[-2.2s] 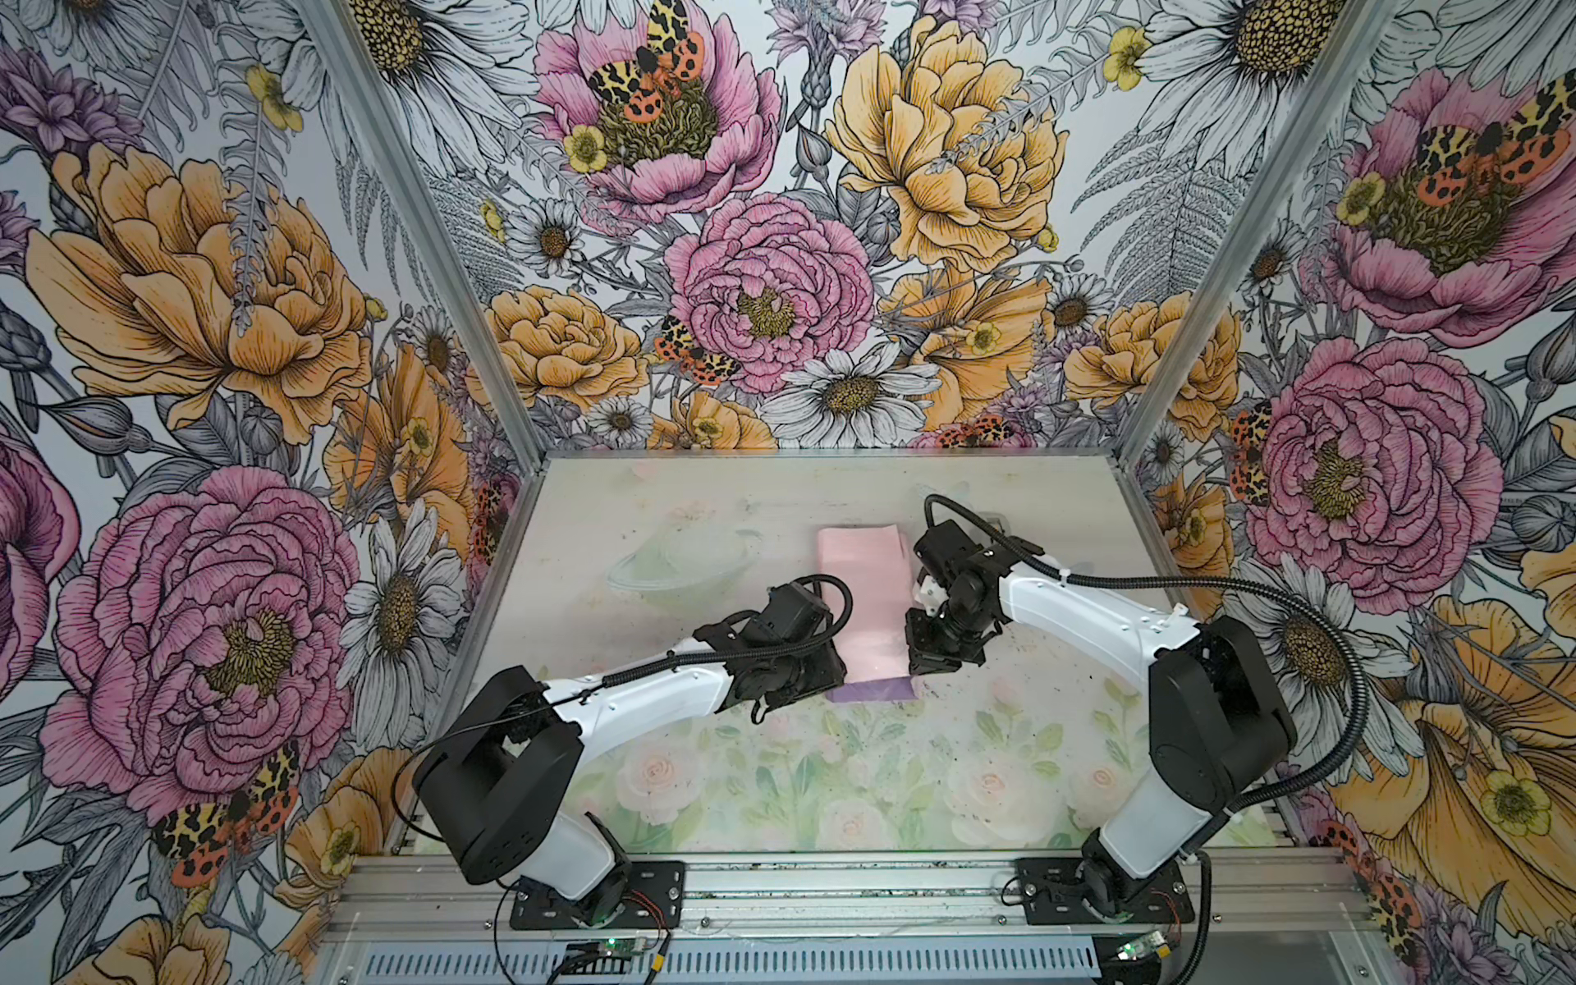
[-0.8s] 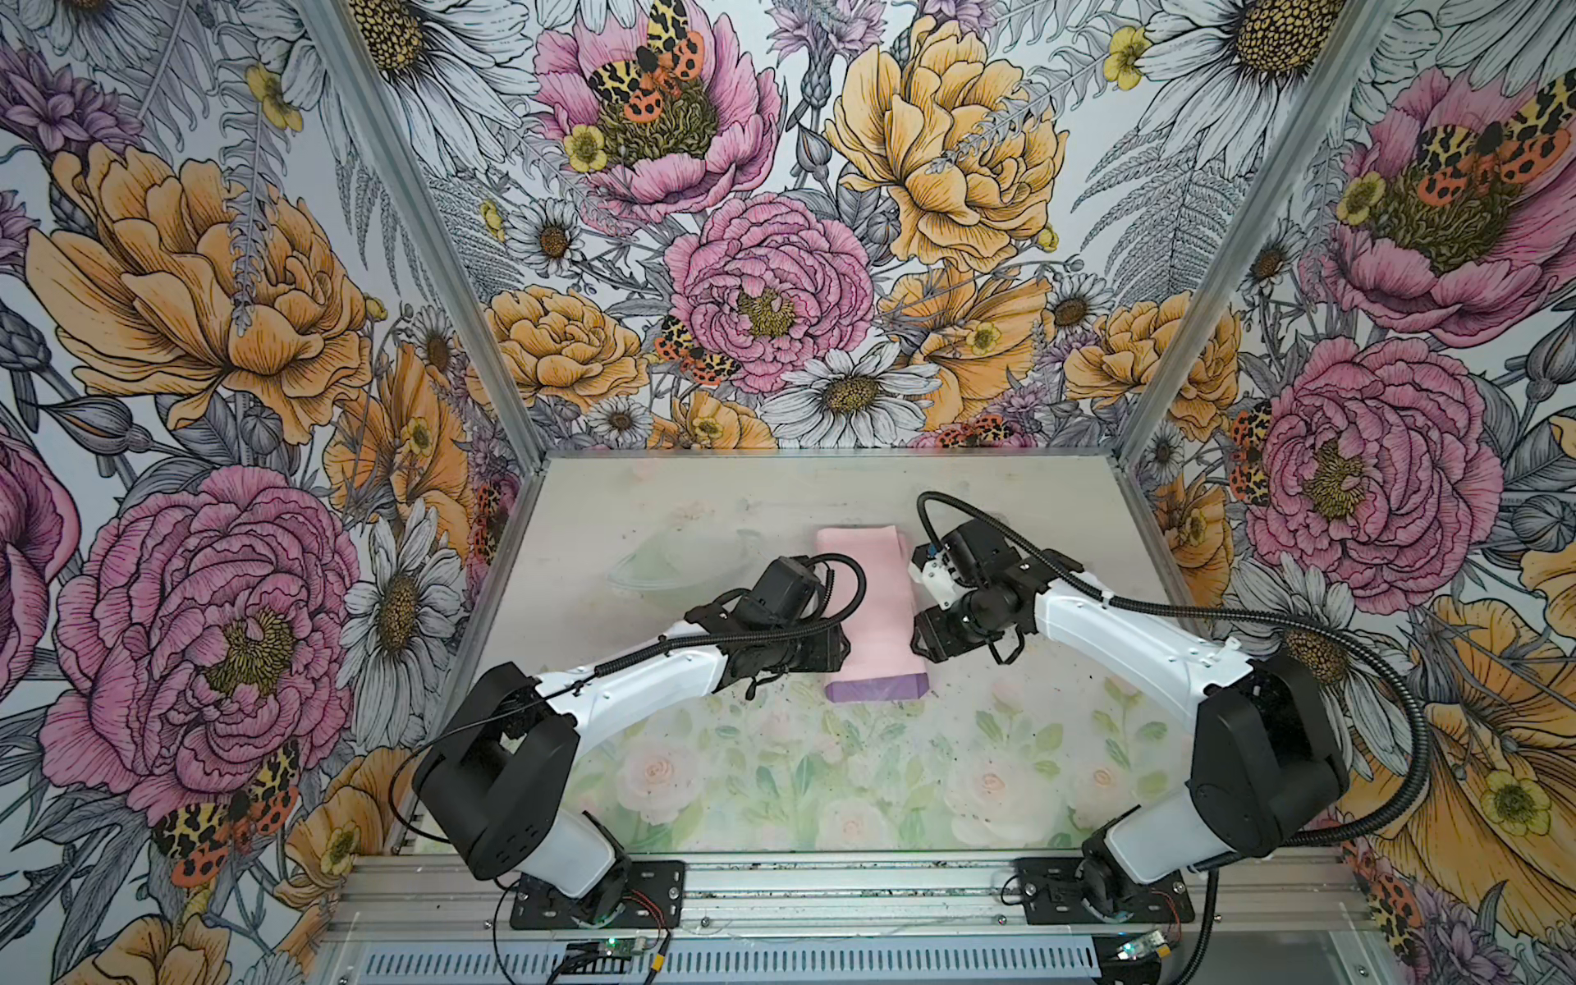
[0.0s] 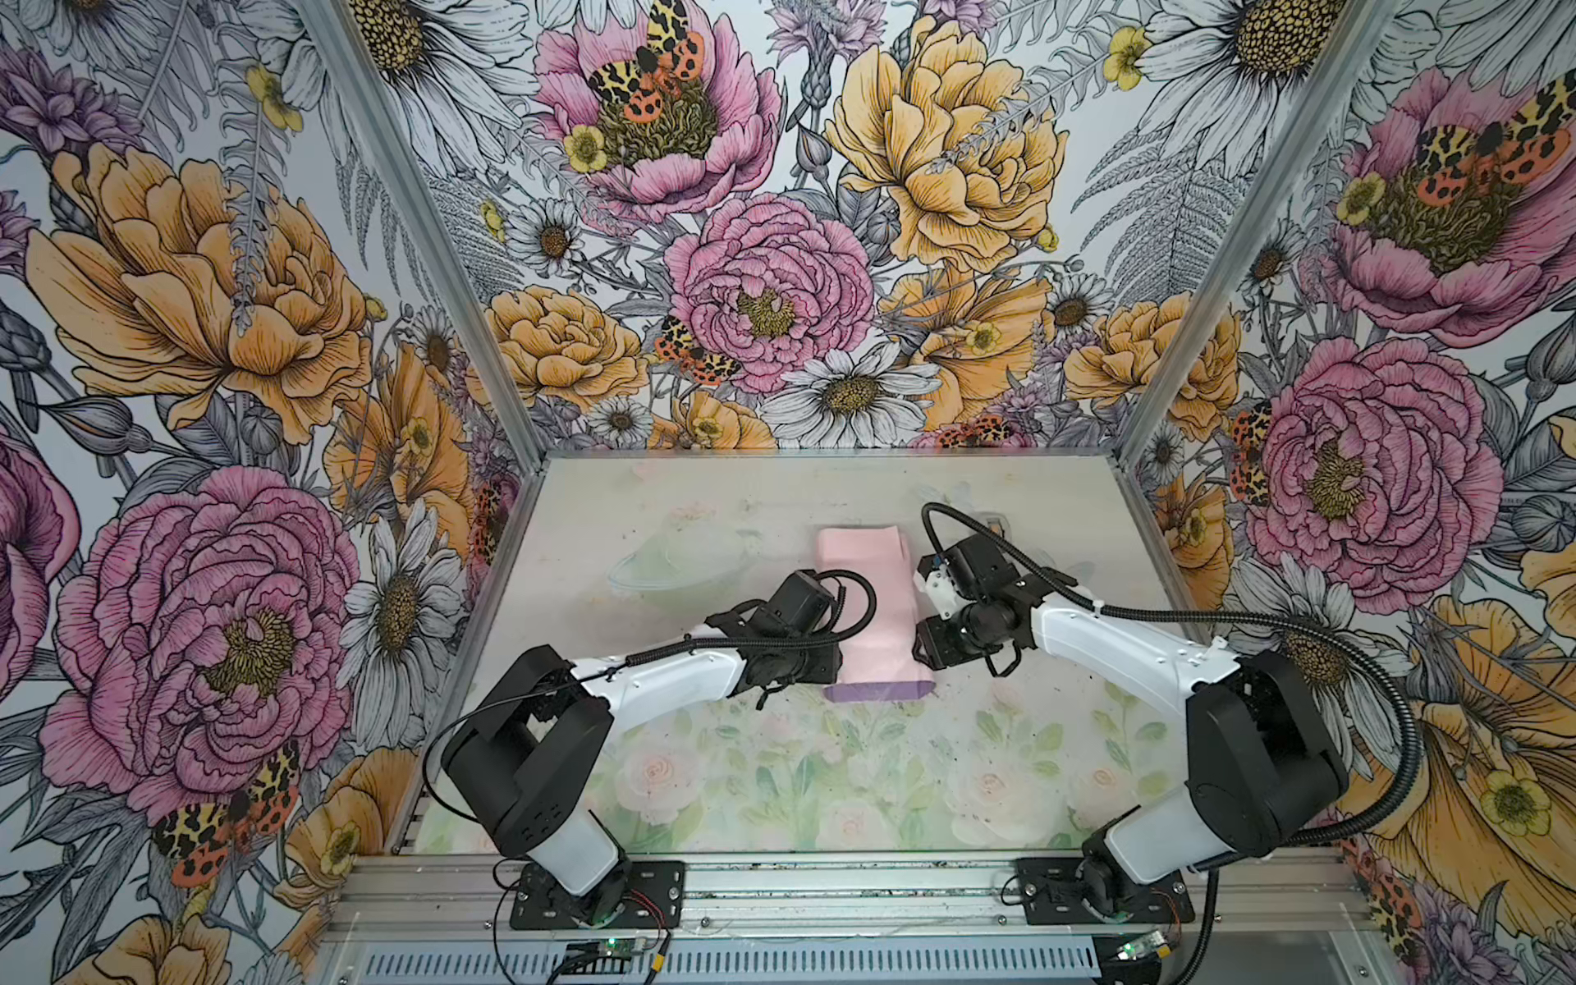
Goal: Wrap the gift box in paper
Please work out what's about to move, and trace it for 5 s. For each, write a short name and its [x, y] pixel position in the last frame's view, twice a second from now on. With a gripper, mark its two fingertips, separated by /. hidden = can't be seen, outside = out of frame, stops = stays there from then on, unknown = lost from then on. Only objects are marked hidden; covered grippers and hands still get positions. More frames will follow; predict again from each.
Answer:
robot's left gripper: [815, 660]/[840, 661] [811, 652]/[837, 654] [813, 613]/[852, 637] [835, 596]/[854, 645] [850, 594]/[865, 645] [853, 606]/[863, 643] stops

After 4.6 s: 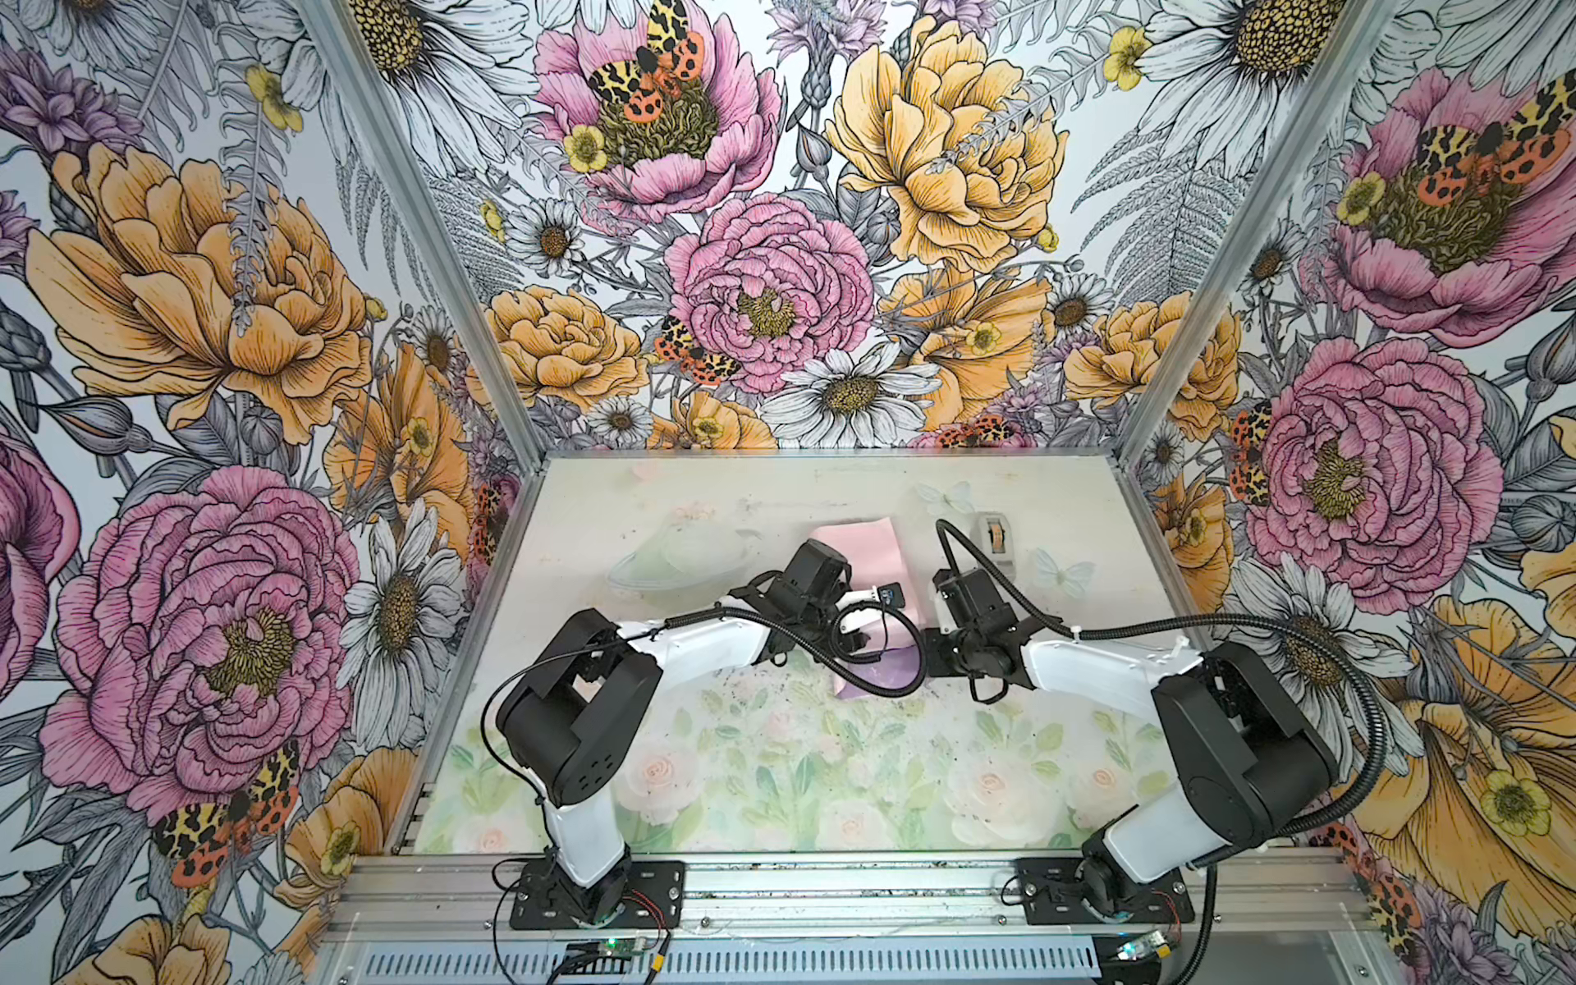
robot's right gripper: [923, 654]/[928, 654] [922, 658]/[940, 659] [904, 587]/[931, 594] [936, 622]/[962, 631] [943, 652]/[956, 657] [925, 656]/[935, 659] [912, 656]/[920, 659] [900, 646]/[905, 648] [894, 646]/[898, 647] [897, 659]/[901, 660] [905, 650]/[919, 654]

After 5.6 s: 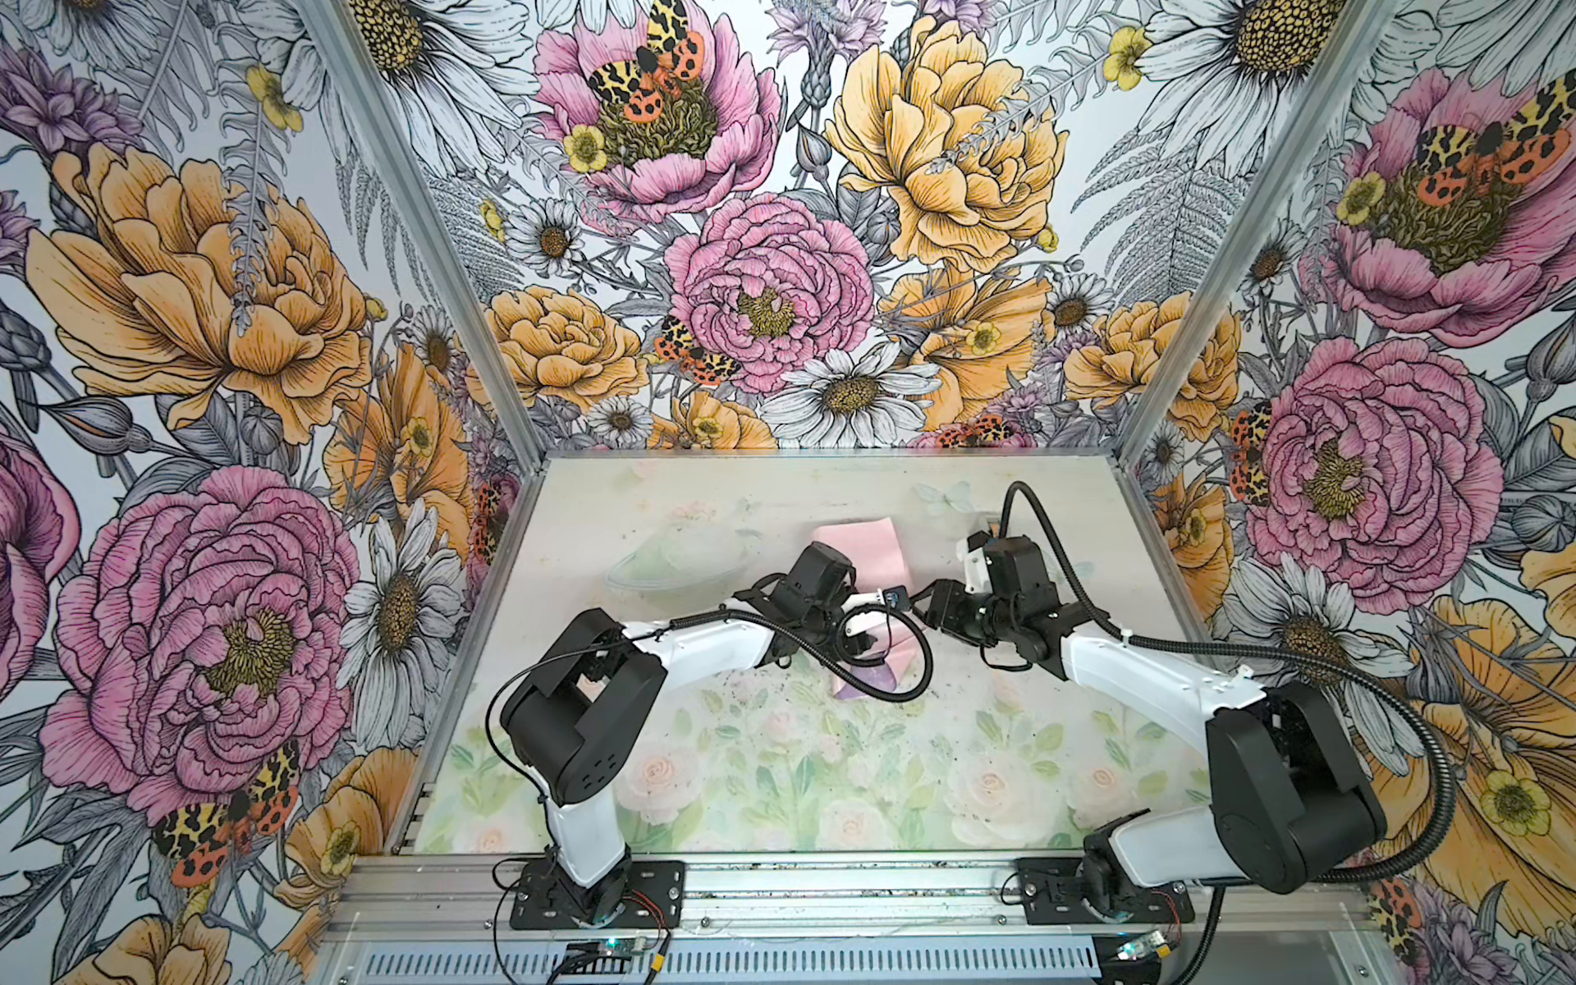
robot's right gripper: [909, 603]/[932, 614] [915, 616]/[928, 621] [915, 616]/[928, 621] [930, 616]/[949, 624] [935, 652]/[941, 656] [916, 644]/[920, 647] [909, 642]/[911, 643] [905, 643]/[906, 644] [905, 646]/[906, 647] [904, 650]/[905, 651] [911, 640]/[915, 642]

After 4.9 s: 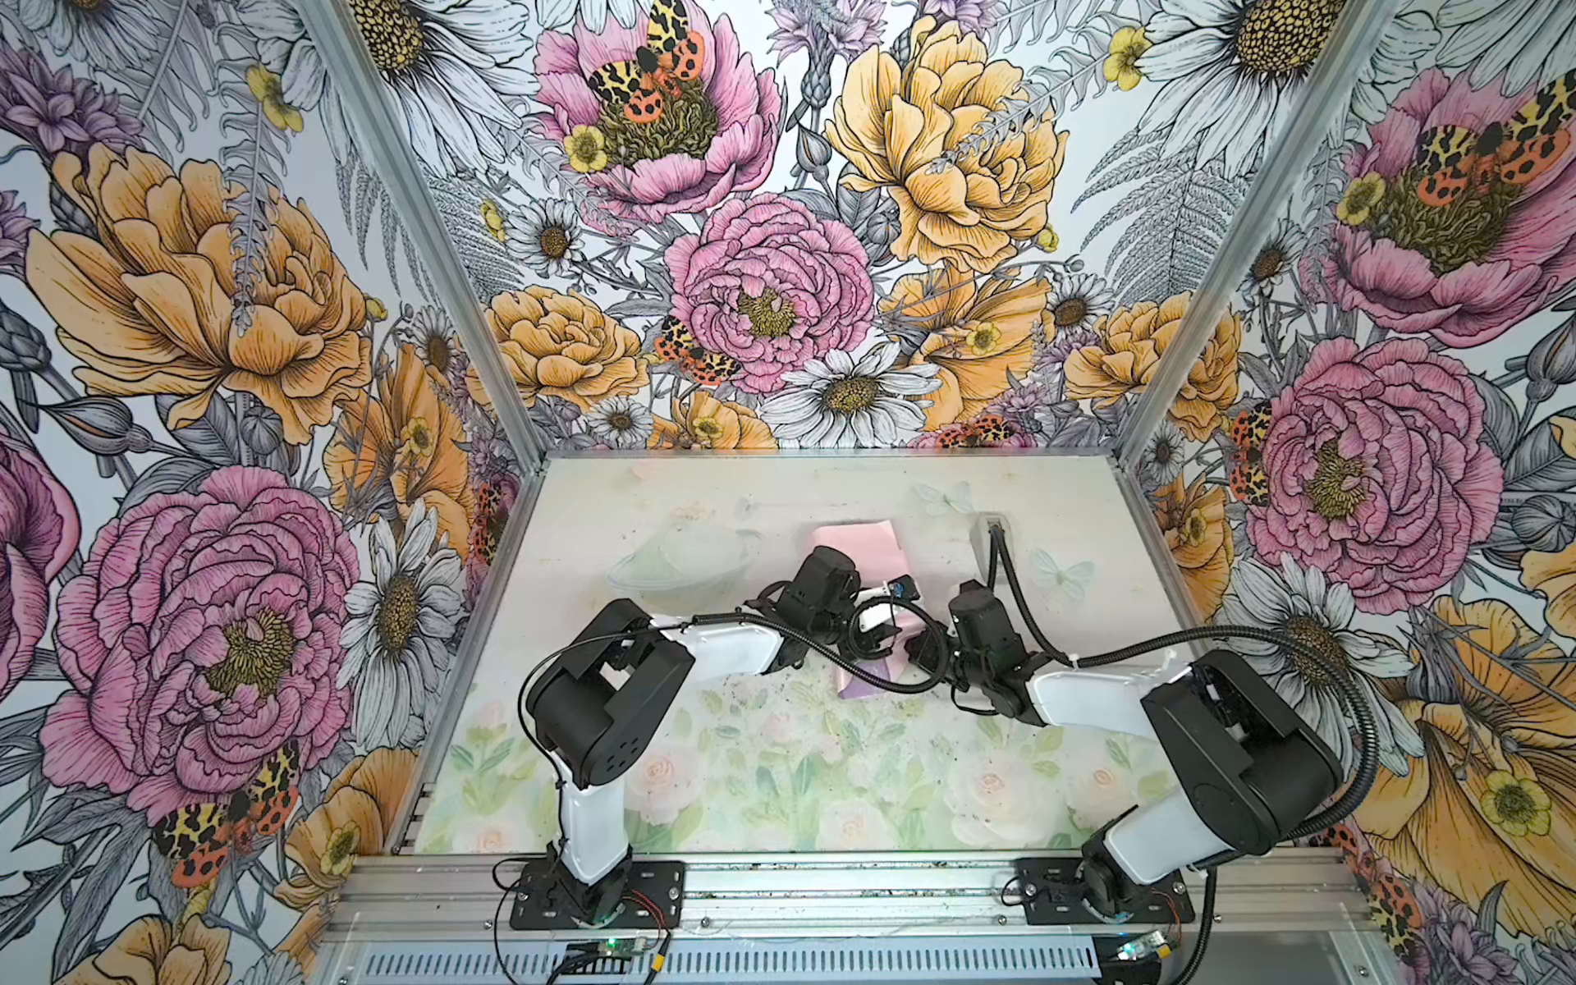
robot's left gripper: [893, 615]/[899, 633] [893, 614]/[900, 633] [893, 614]/[900, 635] [878, 601]/[898, 638] [805, 637]/[841, 655] [809, 664]/[838, 673] [821, 661]/[840, 666] [834, 659]/[840, 660] [782, 654]/[802, 655] [812, 675]/[821, 676] [843, 666]/[851, 667]
robot's right gripper: [908, 643]/[911, 644] [933, 614]/[948, 624] [910, 594]/[933, 605] [912, 607]/[921, 611] [914, 613]/[924, 618] stops

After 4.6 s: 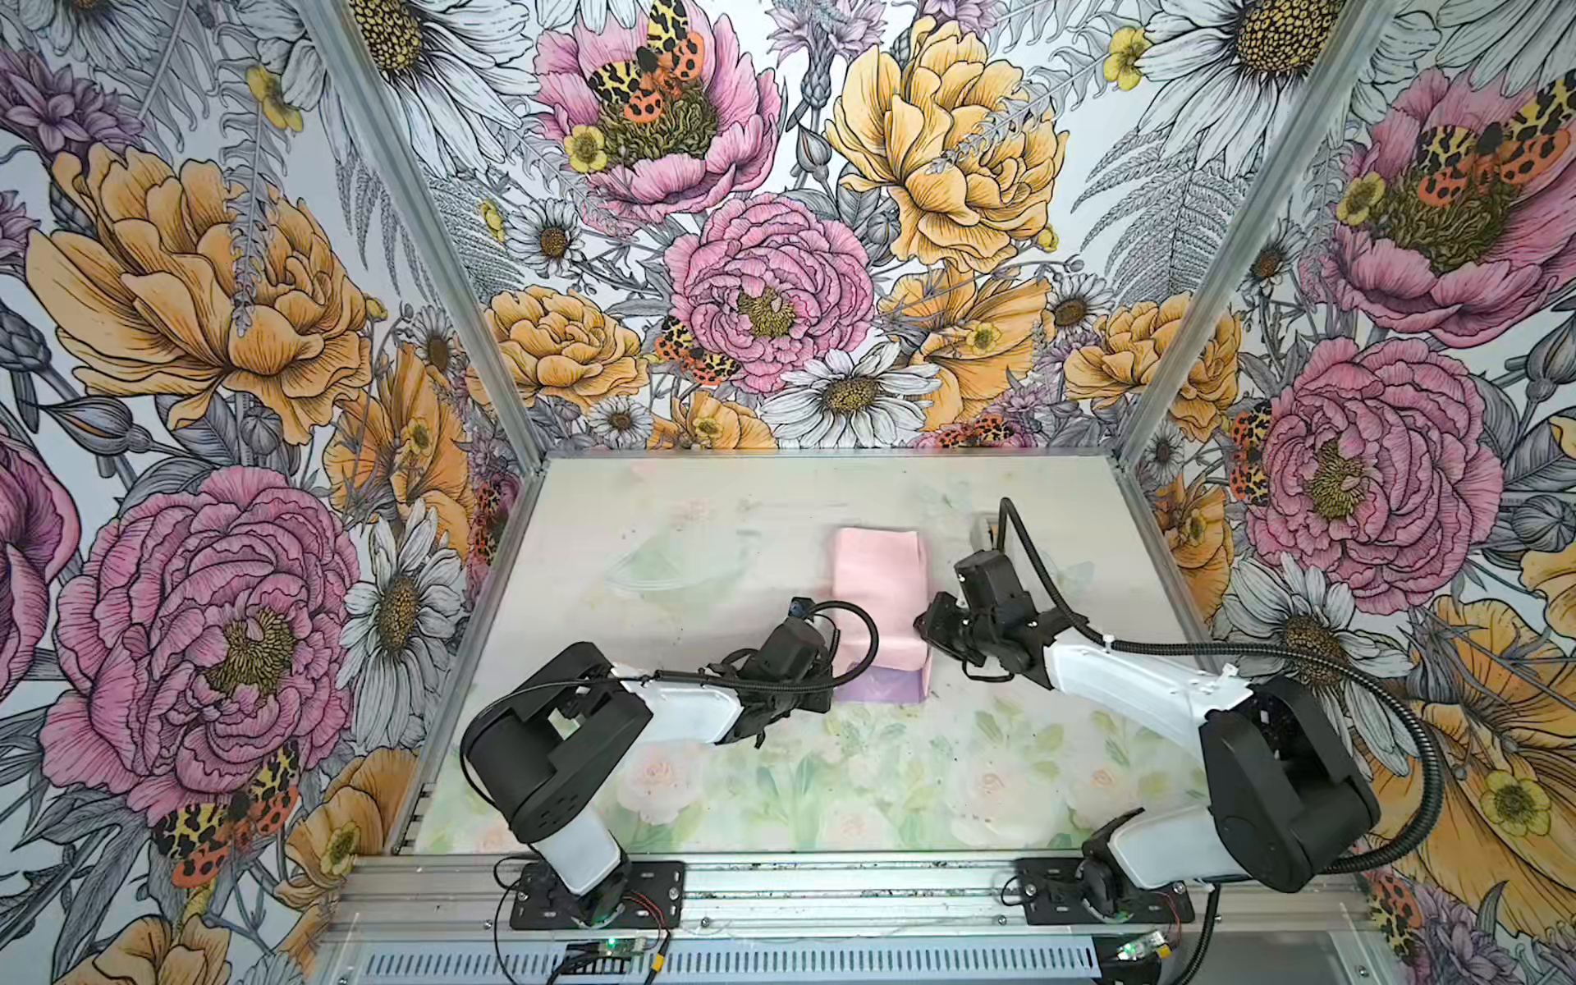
robot's left gripper: [820, 673]/[829, 675] [845, 664]/[854, 666] [848, 663]/[858, 666] [843, 669]/[853, 672] [835, 669]/[850, 672] [835, 669]/[850, 672] [835, 667]/[849, 670] stops

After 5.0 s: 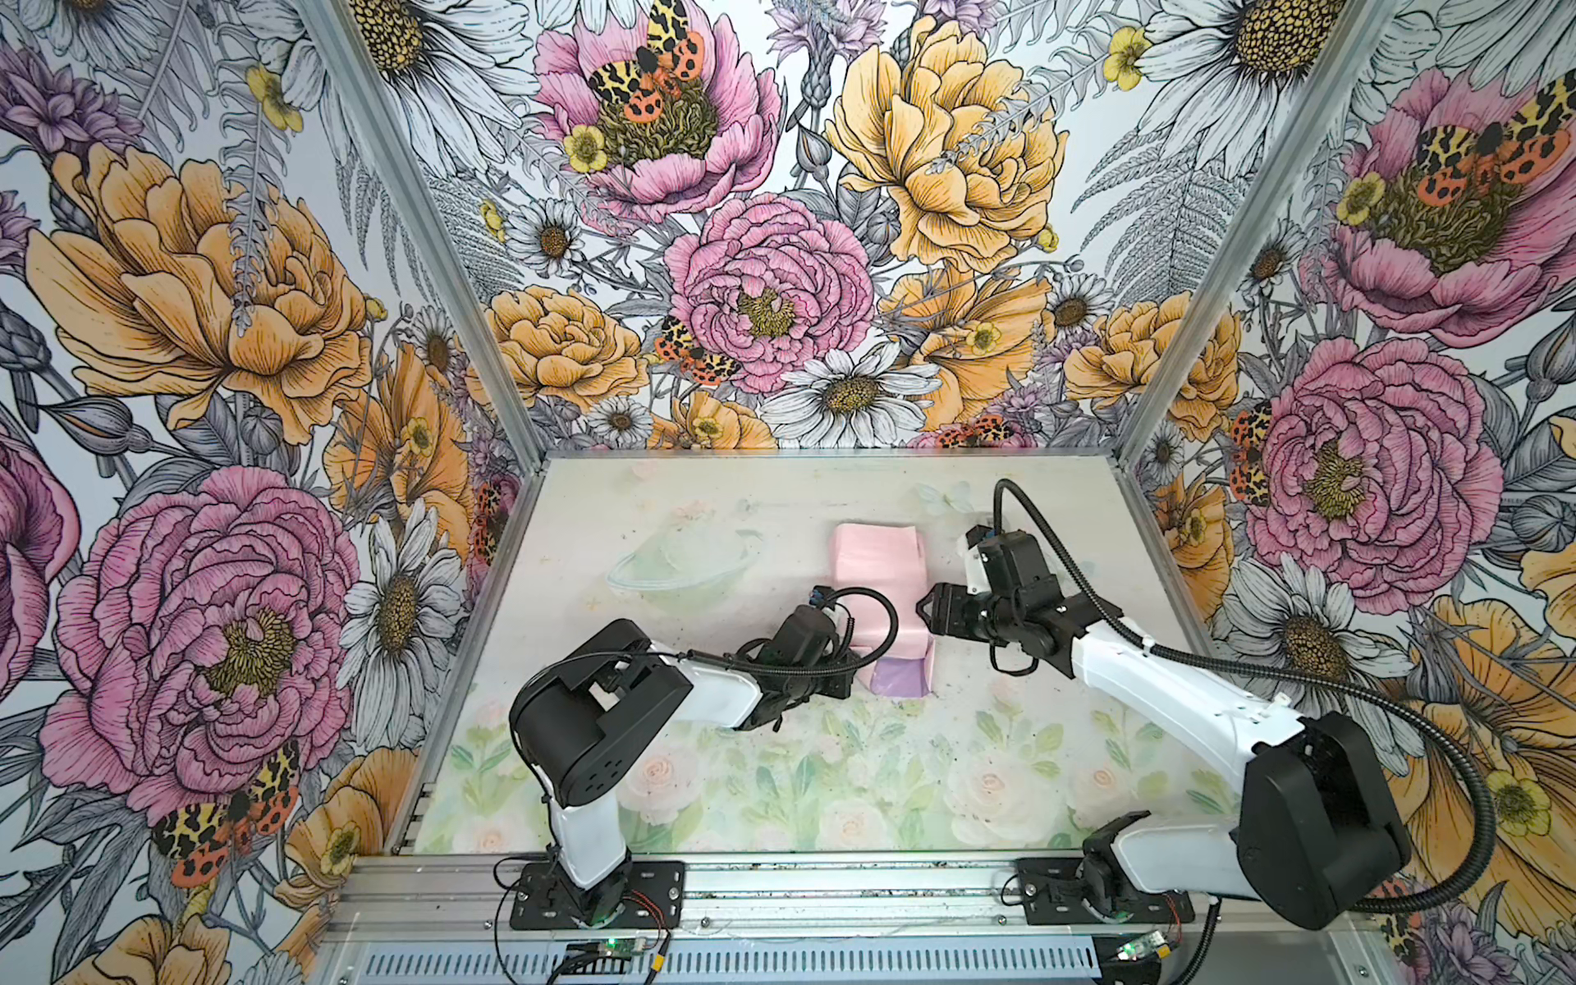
robot's left gripper: [844, 659]/[858, 662] [840, 659]/[855, 662] [851, 656]/[866, 659] [856, 659]/[870, 663] [849, 653]/[864, 656] [857, 659]/[871, 663] [842, 646]/[850, 648] [870, 673]/[878, 677] [851, 602]/[882, 620] [862, 574]/[875, 621] [888, 606]/[892, 652]
robot's right gripper: [917, 609]/[951, 614] [901, 616]/[928, 619] [903, 618]/[924, 620] [906, 618]/[924, 621] [907, 617]/[923, 620] [905, 618]/[921, 620] [907, 618]/[920, 620] [907, 618]/[920, 620] [905, 621]/[922, 624] [910, 623]/[932, 628] [943, 637]/[965, 645]

